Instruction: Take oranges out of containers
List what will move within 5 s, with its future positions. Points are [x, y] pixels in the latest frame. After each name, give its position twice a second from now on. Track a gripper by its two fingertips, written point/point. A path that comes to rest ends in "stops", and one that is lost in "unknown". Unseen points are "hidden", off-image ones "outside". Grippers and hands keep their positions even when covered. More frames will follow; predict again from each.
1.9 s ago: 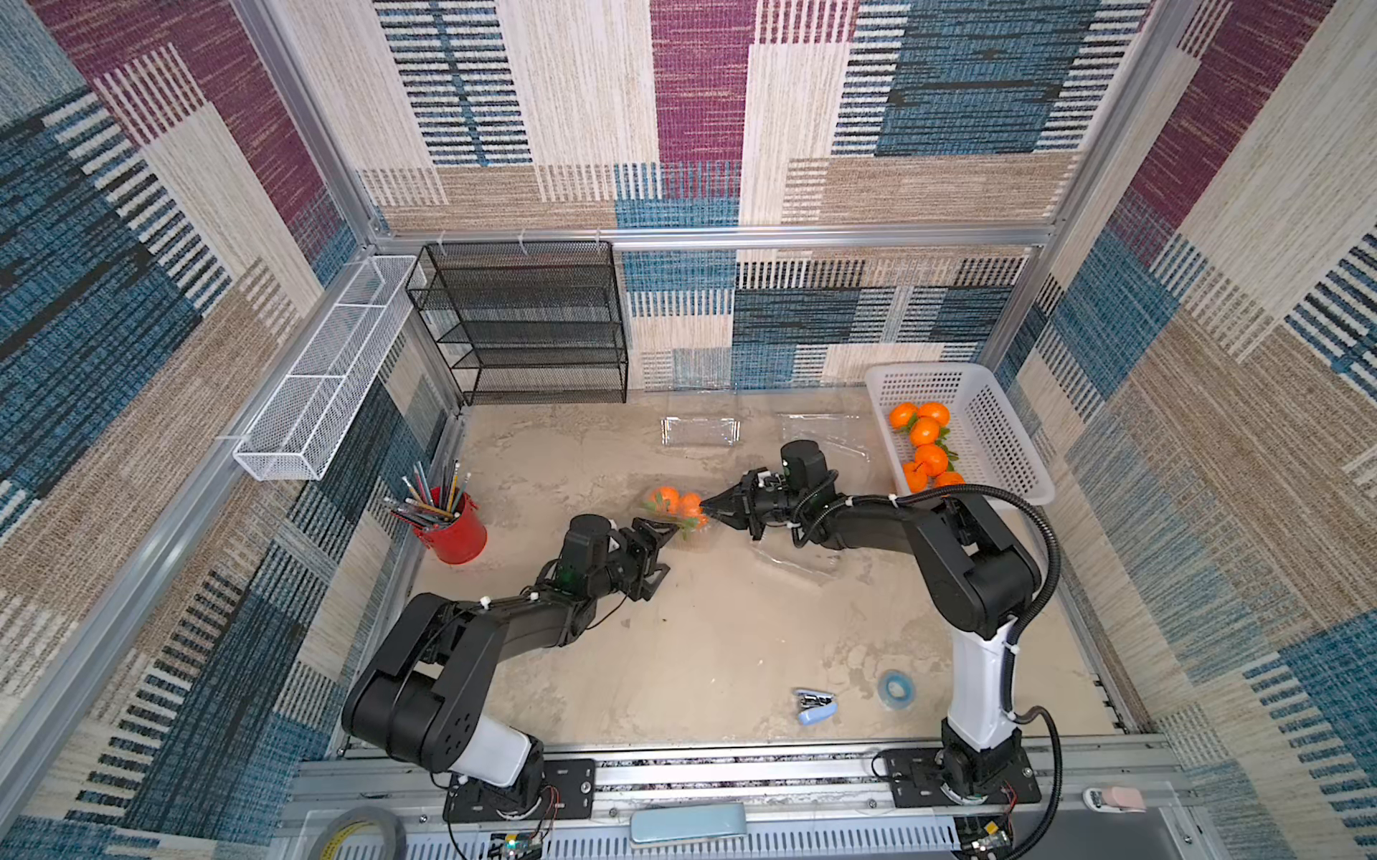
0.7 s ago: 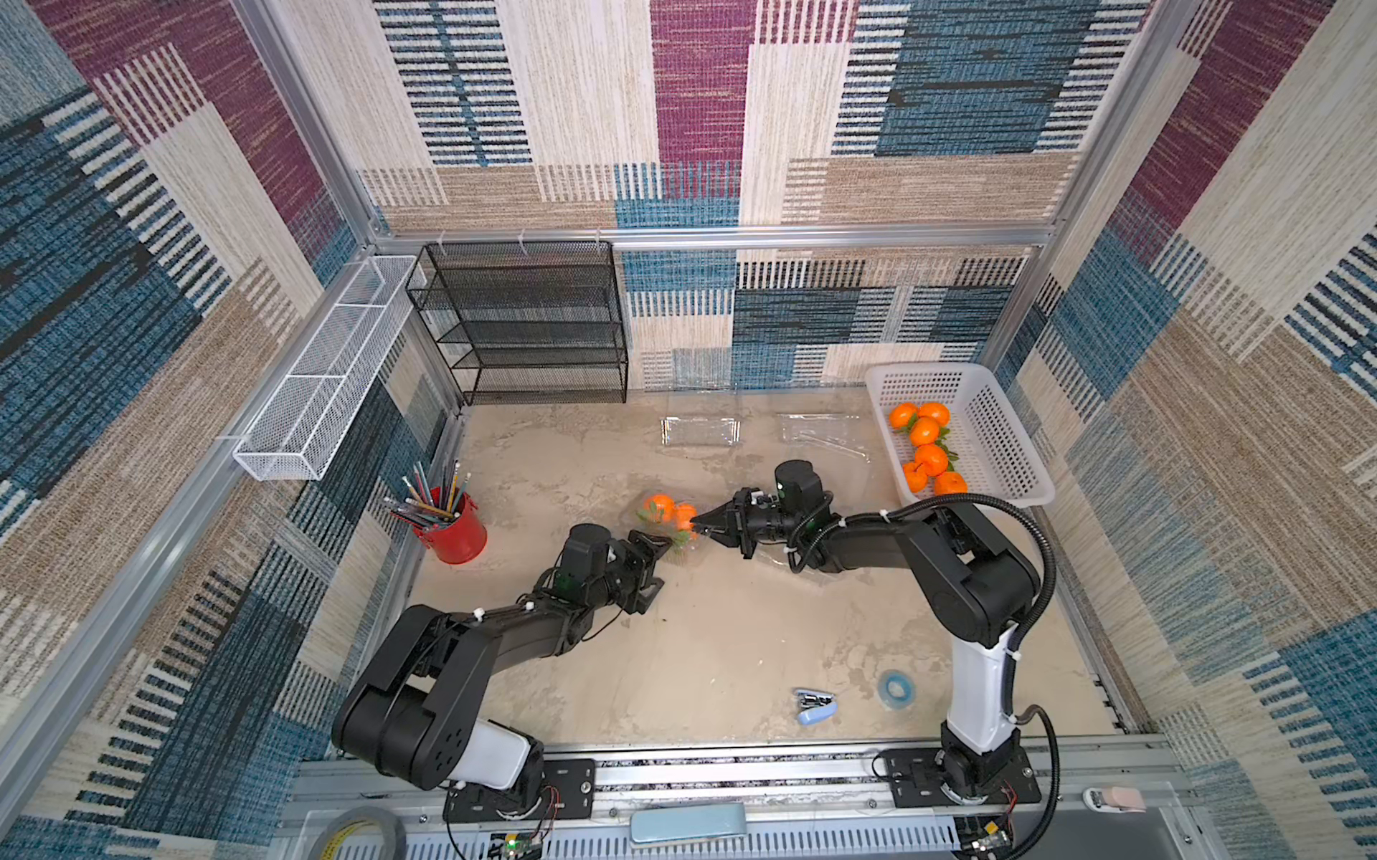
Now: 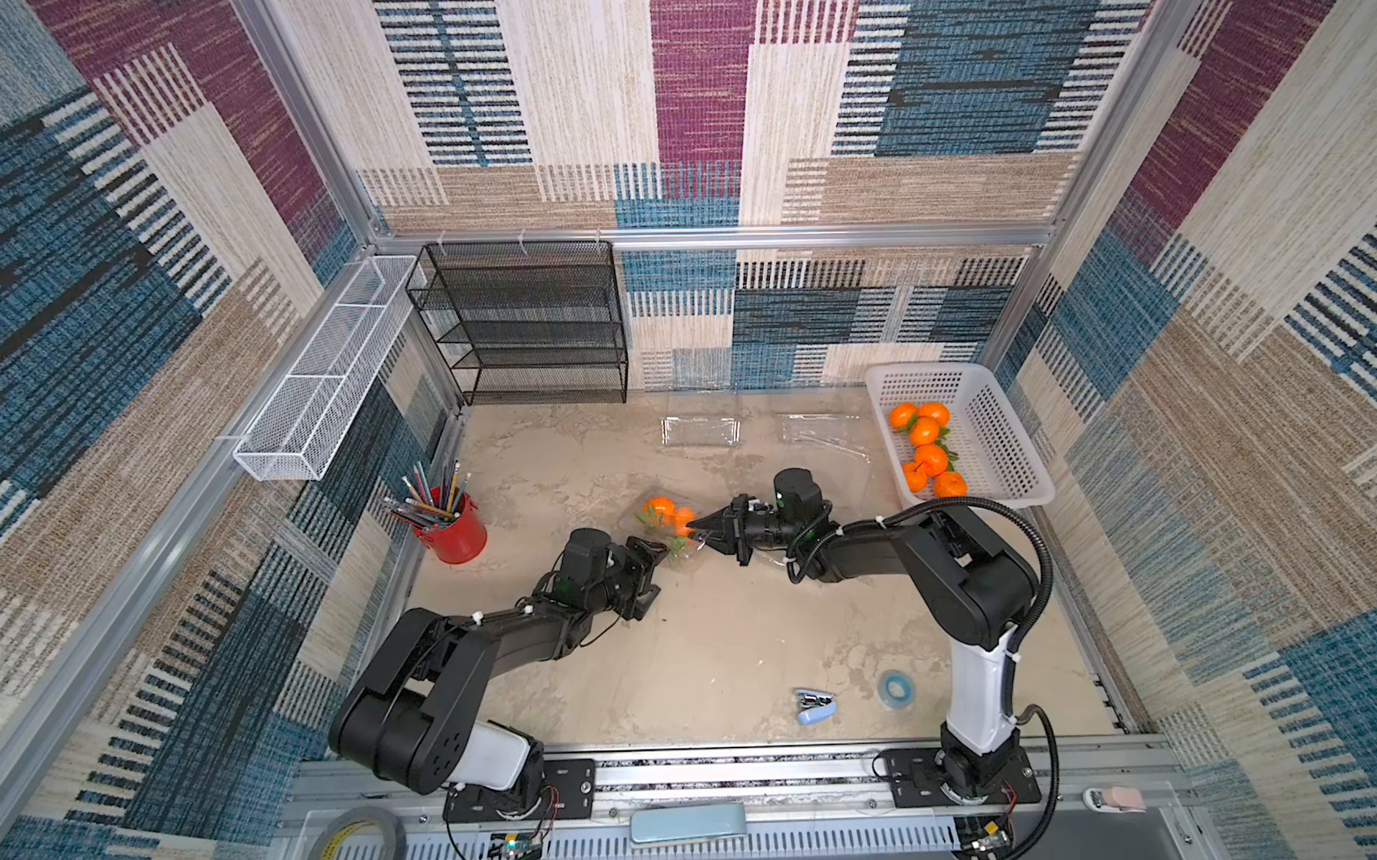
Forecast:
robot's left gripper: [659, 588]/[669, 550] [658, 592]/[669, 553] [657, 593]/[668, 555] [657, 592]/[669, 554] [658, 593]/[669, 555] [656, 593]/[669, 555] [656, 594]/[669, 556] [660, 592]/[673, 554] [660, 593]/[674, 555] [643, 594]/[661, 554] [584, 564]/[614, 521]
robot's right gripper: [687, 525]/[688, 534] [685, 525]/[686, 536] [683, 527]/[684, 539] [680, 524]/[681, 539] [679, 519]/[679, 534] [676, 527]/[678, 542] [674, 535]/[680, 551] [678, 532]/[680, 549] [679, 528]/[680, 547] [680, 494]/[687, 525] [681, 489]/[706, 523]

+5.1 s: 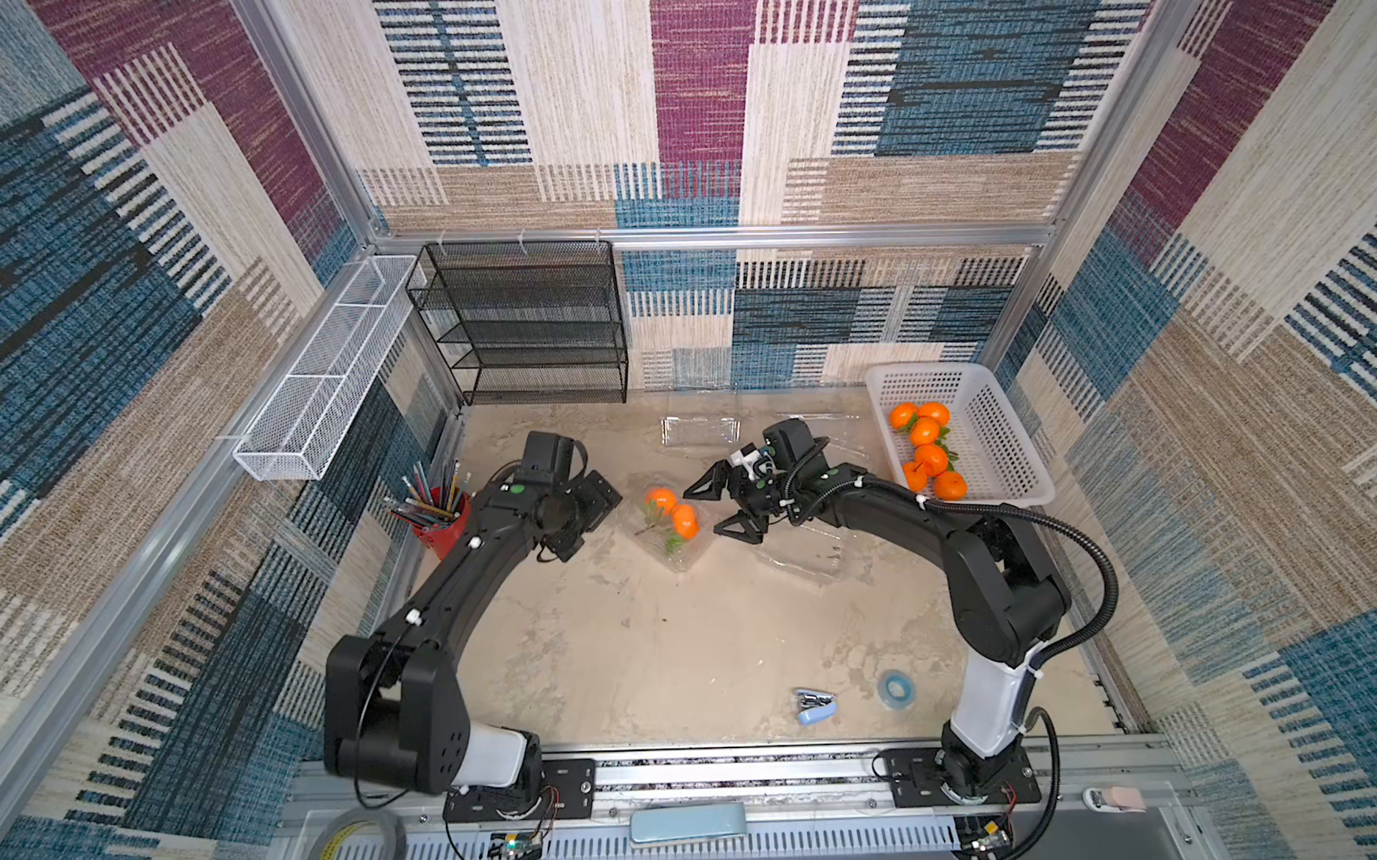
pair of oranges with leaves: [673, 514] [672, 512] [666, 512] [651, 529] [646, 533] [643, 533] [643, 530] [639, 516] stops
robot's left gripper: [583, 537]/[617, 498] [609, 491]/[647, 468] [629, 498]/[665, 475] [624, 547]/[658, 516] [603, 561]/[639, 524] [598, 539]/[642, 507] [601, 545]/[643, 516] [610, 555]/[649, 522] [593, 540]/[635, 508] [585, 542]/[627, 509] [597, 536]/[634, 502]
robot's right gripper: [684, 496]/[713, 529] [679, 525]/[718, 547] [665, 516]/[705, 534] [651, 489]/[692, 503] [668, 464]/[713, 469] [666, 531]/[708, 543] [658, 529]/[698, 548] [654, 521]/[694, 537] [662, 525]/[699, 541] [660, 497]/[692, 518] [661, 483]/[690, 506]

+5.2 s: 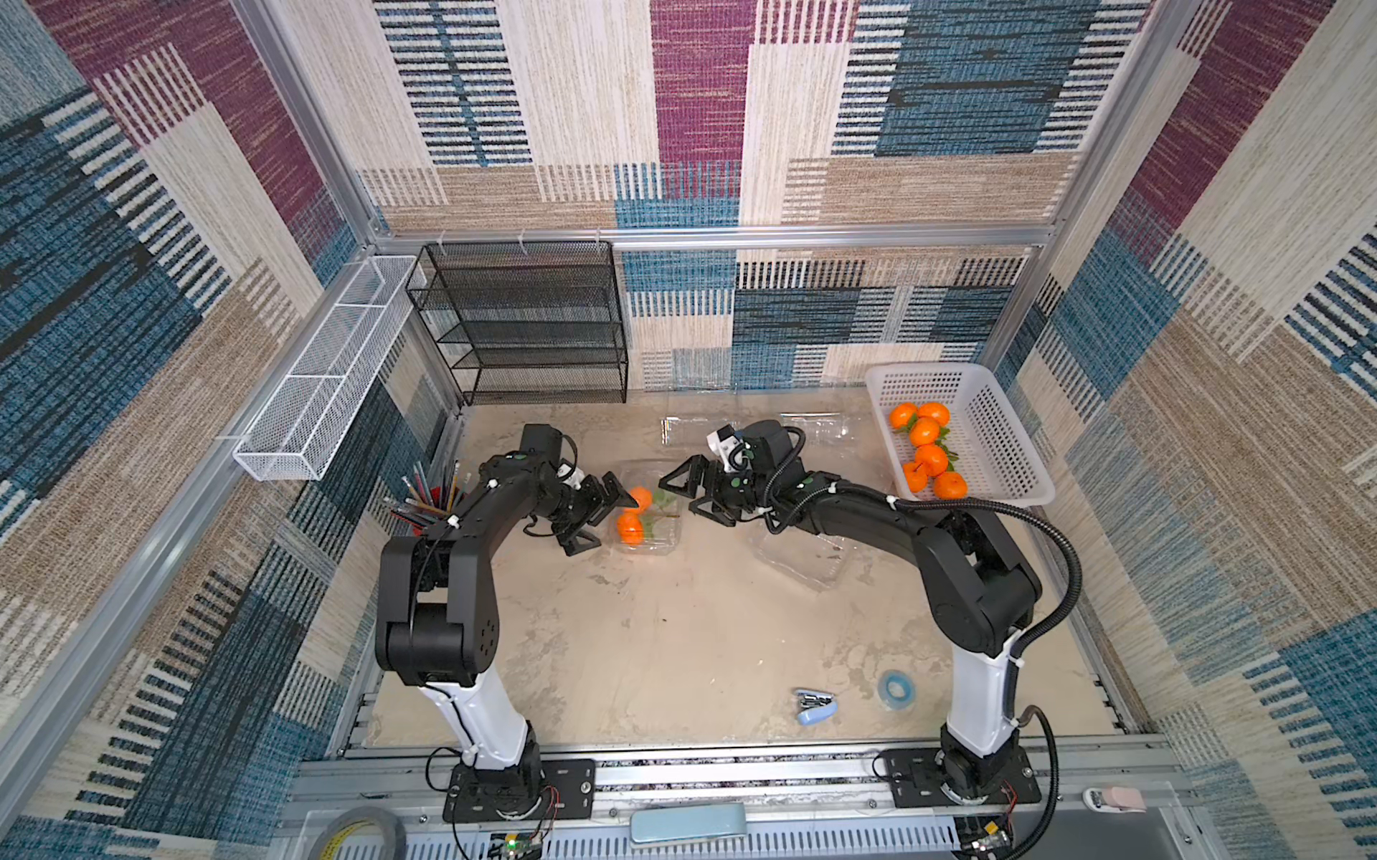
robot's left gripper: [602, 542]/[637, 505] [610, 544]/[642, 506] [600, 530]/[634, 494] [607, 522]/[640, 486] [616, 518]/[648, 482] [620, 517]/[650, 479] [618, 520]/[646, 480] [599, 540]/[622, 495] [609, 562]/[620, 521] stops
robot's right gripper: [661, 484]/[689, 506] [662, 494]/[688, 516] [659, 488]/[684, 508] [657, 490]/[681, 510] [651, 489]/[672, 511] [659, 499]/[670, 524] [661, 522]/[666, 534] [664, 523]/[668, 532] [662, 508]/[664, 517] stops

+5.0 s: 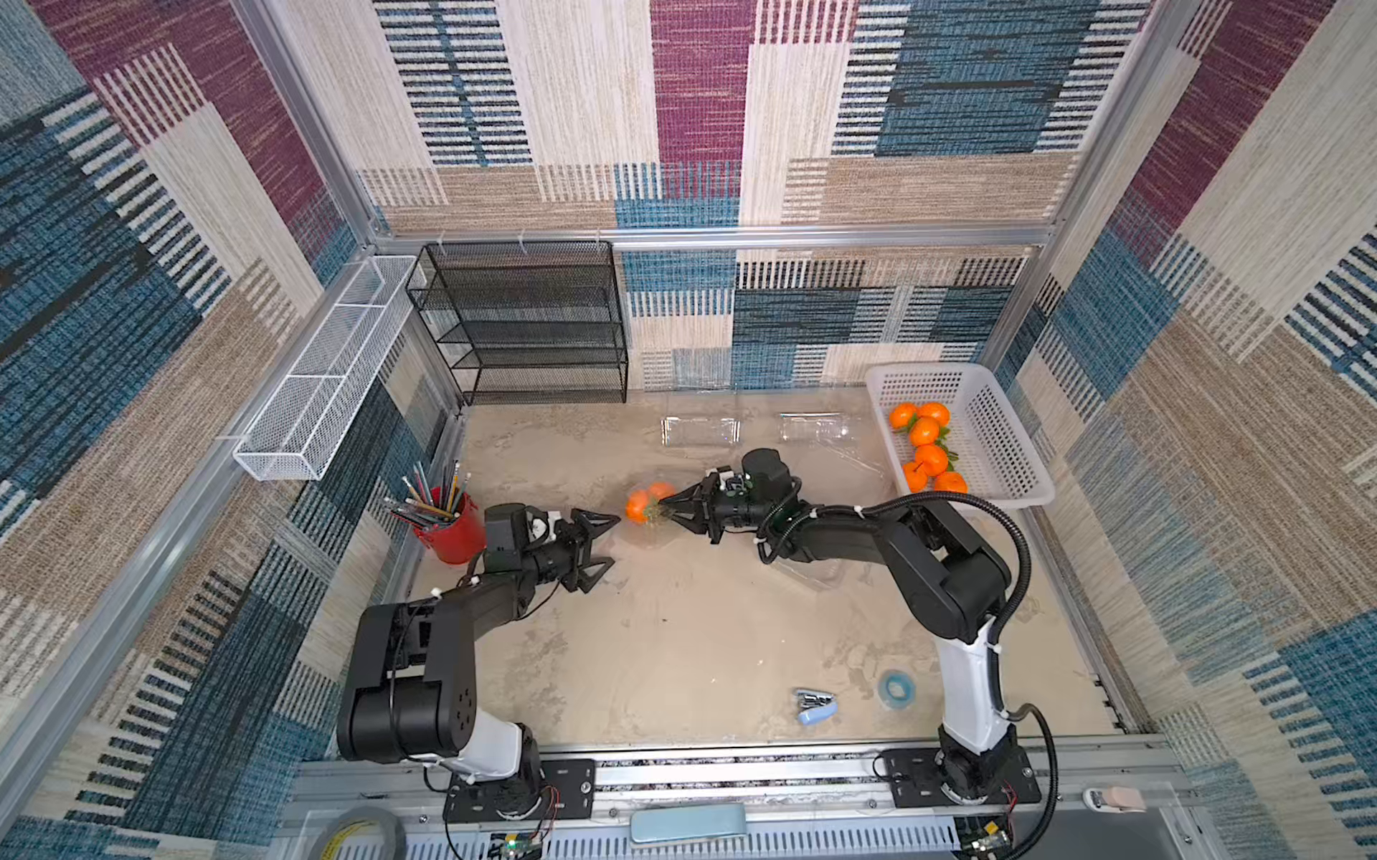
pair of oranges with leaves: [650, 503] [647, 503] [642, 503] [637, 505] [626, 514] [629, 510] [630, 507] [630, 505] [636, 510] [663, 534] [684, 541]
clear plastic clamshell container: [654, 512] [651, 512] [647, 512] [642, 512] [635, 516] [618, 496] [612, 489] [616, 493] [623, 500] [654, 524] [680, 528]
robot's left gripper: [613, 559]/[619, 520] [614, 557]/[618, 518] [616, 559]/[621, 520] [617, 563]/[622, 524] [615, 580]/[624, 540] [599, 582]/[614, 537] [564, 551]/[588, 505] [562, 545]/[587, 501] [584, 548]/[608, 505] [611, 561]/[636, 518] [642, 550]/[670, 510]
robot's right gripper: [659, 503]/[661, 512] [652, 504]/[654, 513] [646, 507]/[648, 516] [642, 511]/[644, 520] [631, 502]/[632, 515] [618, 473]/[626, 499] [609, 435]/[633, 463] [652, 481]/[679, 488] [667, 517]/[678, 518] [702, 553]/[709, 555] [721, 560]/[731, 564]

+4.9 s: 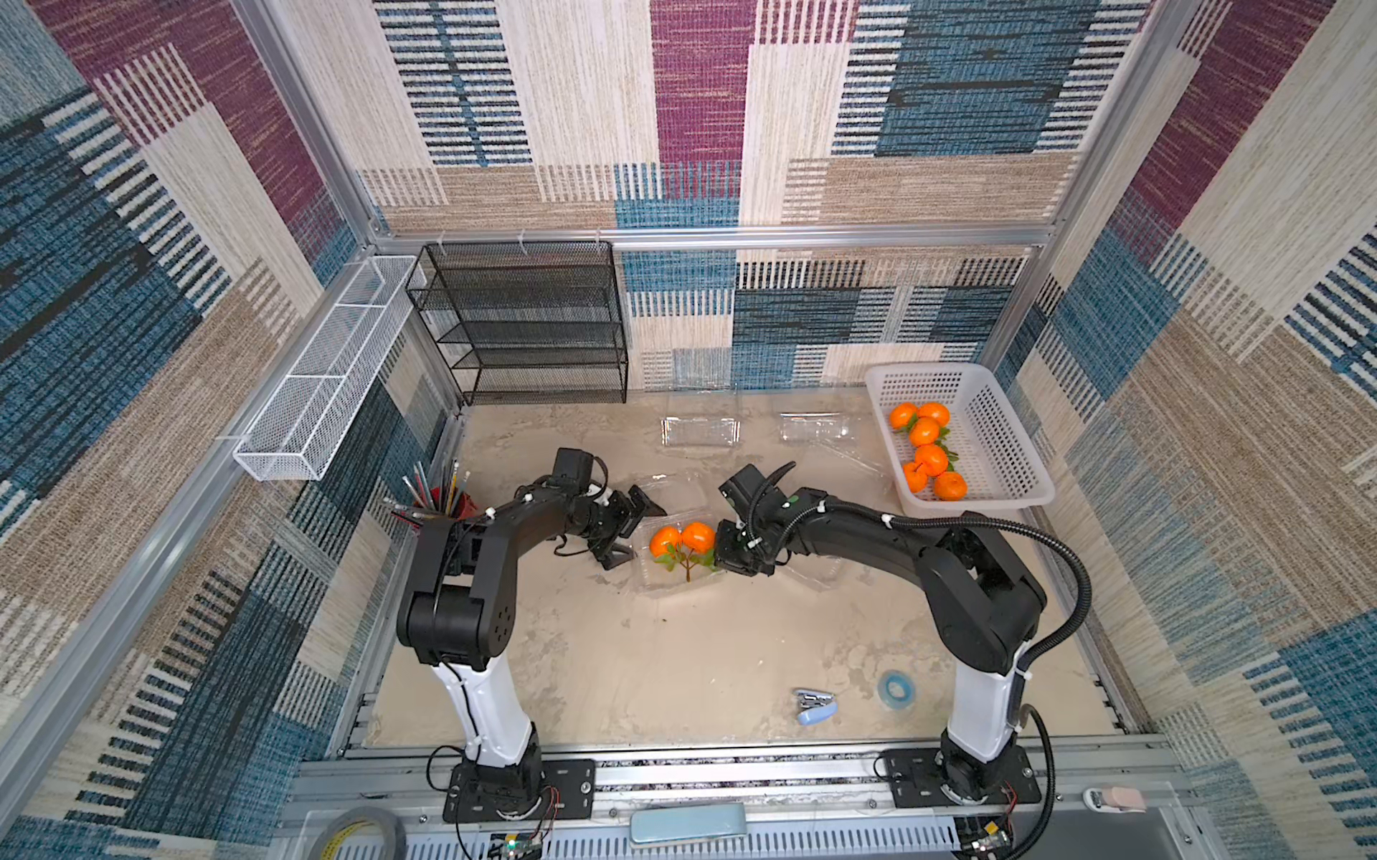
pair of oranges with leaves: [682, 544] [693, 527] [699, 527] [706, 520] [710, 518] [710, 525] stops
clear plastic clamshell container: [678, 531] [691, 516] [695, 516] [699, 510] [704, 505] [704, 509] stops
clear plastic clamshell container: [803, 544] [803, 544] [803, 544] [803, 544] [803, 544] [803, 544] [803, 544] [820, 542] [826, 521] [827, 511] [828, 504]
robot's left gripper: [639, 554]/[666, 514] [650, 541]/[677, 501] [653, 537]/[680, 497] [660, 531]/[686, 491] [662, 521]/[688, 481] [657, 525]/[686, 487] [653, 541]/[682, 502] [653, 541]/[682, 502] [653, 545]/[682, 506] [652, 558]/[681, 518] [659, 567]/[686, 525]
robot's right gripper: [715, 563]/[724, 566] [720, 539]/[739, 547] [722, 542]/[745, 550] [717, 533]/[747, 543] [719, 519]/[764, 534] [803, 512]/[846, 534] [838, 566]/[863, 577] [862, 551]/[879, 554] [859, 529]/[889, 535] [851, 506]/[899, 516] [791, 454]/[843, 470]

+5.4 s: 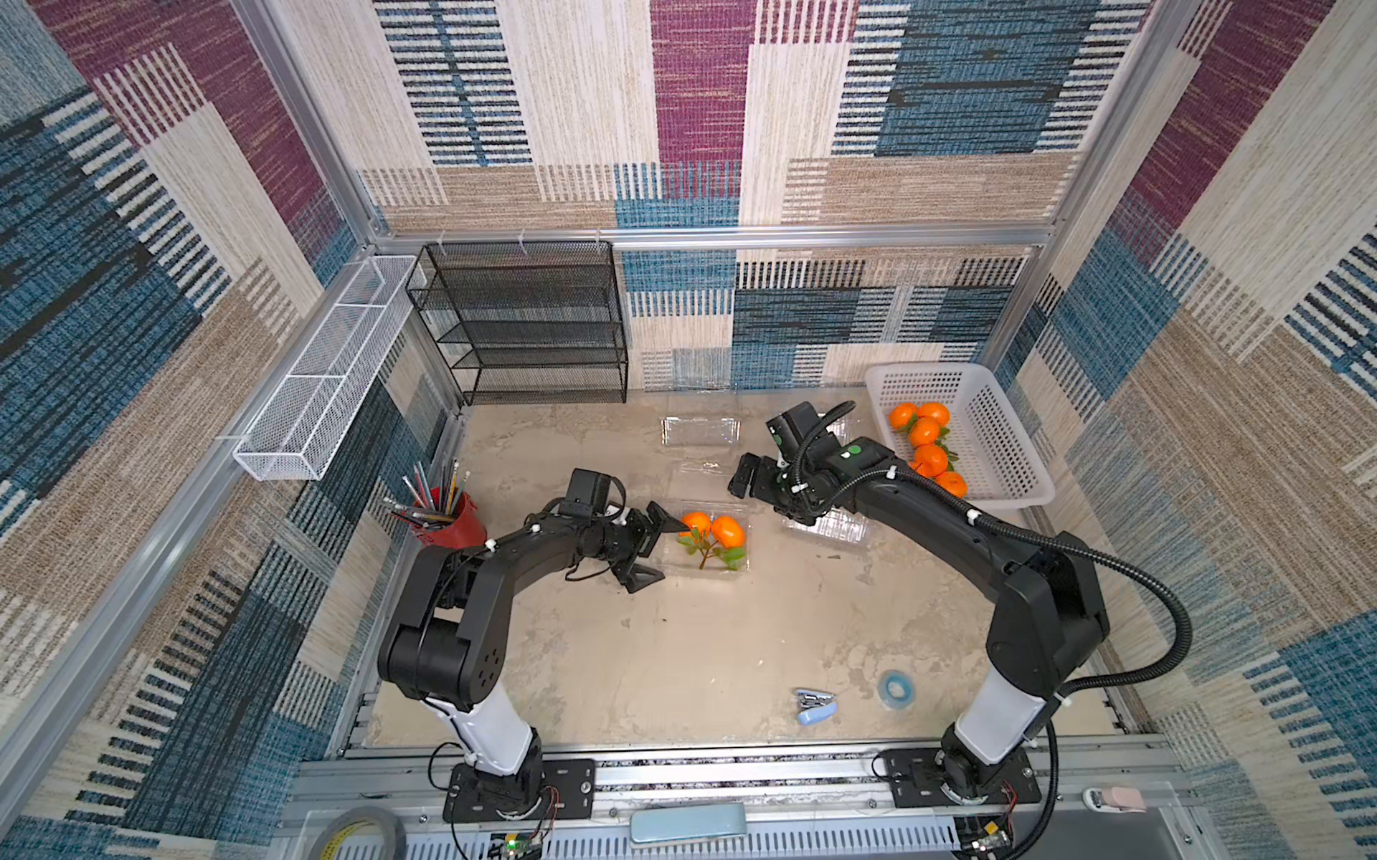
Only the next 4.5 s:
pair of oranges with leaves: [712, 533] [708, 530] [704, 527] [705, 526] [709, 523] [716, 511] [725, 492] [734, 473] [807, 438] [897, 399]
robot's left gripper: [664, 574]/[687, 529] [634, 559]/[660, 514] [637, 585]/[656, 537] [639, 585]/[658, 537] [641, 586]/[659, 537] [641, 584]/[658, 535] [640, 578]/[657, 530] [657, 552]/[672, 507] [692, 504]/[709, 461] [765, 478]/[791, 437]
robot's right gripper: [730, 487]/[779, 507] [705, 508]/[748, 526] [687, 527]/[724, 539] [688, 541]/[718, 548] [702, 550]/[713, 552] [707, 541]/[709, 541] [705, 524]/[706, 524] [716, 499]/[718, 500] [774, 446]/[775, 447] [880, 405]/[881, 407]

